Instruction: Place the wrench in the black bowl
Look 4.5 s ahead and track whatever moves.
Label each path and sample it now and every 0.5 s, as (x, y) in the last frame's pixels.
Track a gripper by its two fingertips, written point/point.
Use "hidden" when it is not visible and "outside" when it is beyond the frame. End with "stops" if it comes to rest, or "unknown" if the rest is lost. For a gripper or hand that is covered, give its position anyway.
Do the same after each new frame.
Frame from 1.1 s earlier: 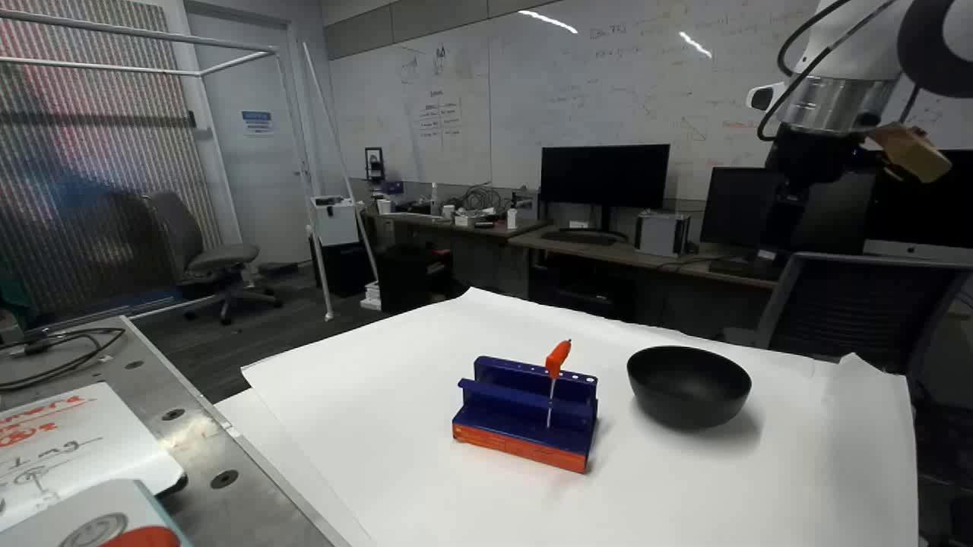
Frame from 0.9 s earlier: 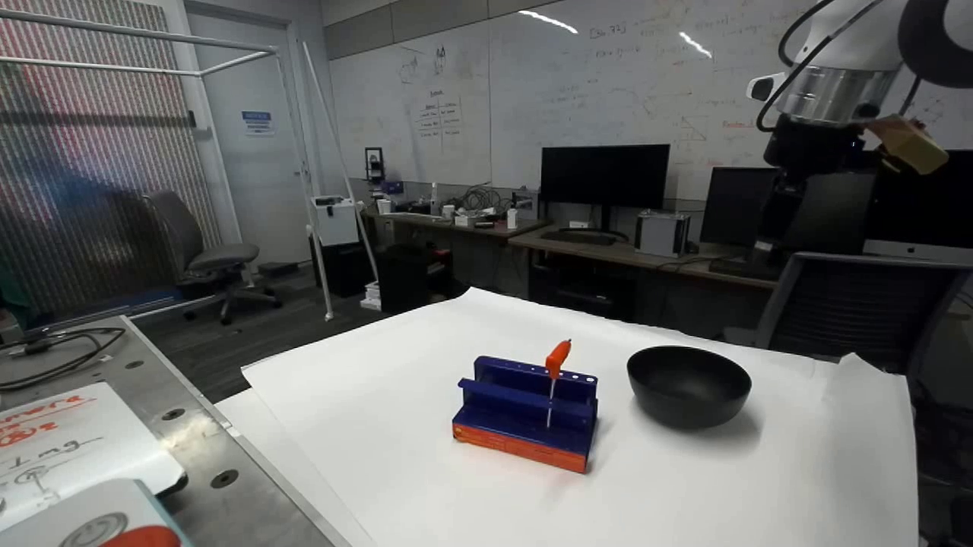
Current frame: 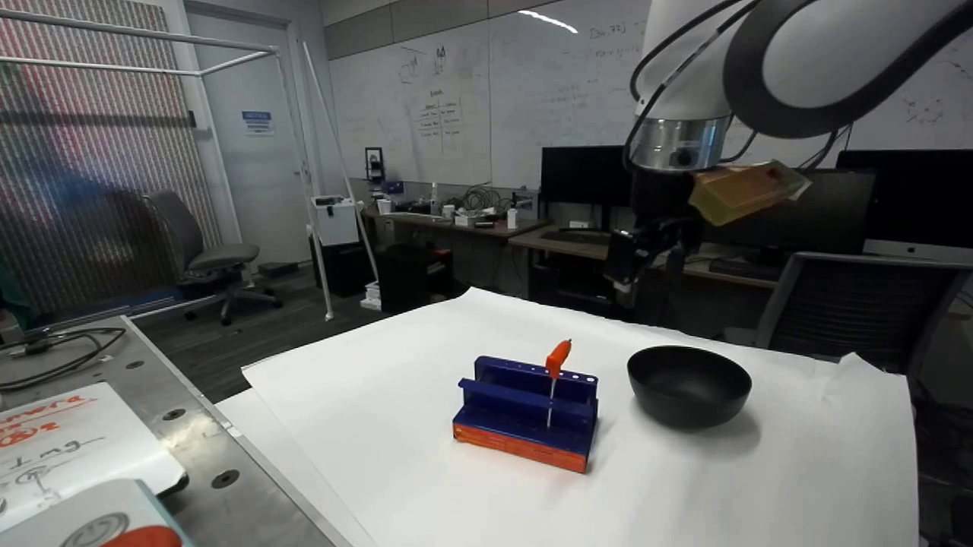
orange T-handle hex wrench: (556, 372) (556, 372) (556, 372) (556, 372) (552, 370) (600, 312) (651, 279) (664, 333) (657, 363) (655, 372)
gripper: (672, 281)/(630, 304) (638, 318)/(578, 338) (596, 345)/(531, 355) (579, 368)/(535, 374) (559, 371)/(545, 373) (568, 307)/(554, 309) (665, 261)/(652, 267) (665, 334)/(655, 341) (671, 345)/(647, 364) (655, 322)/(606, 350)

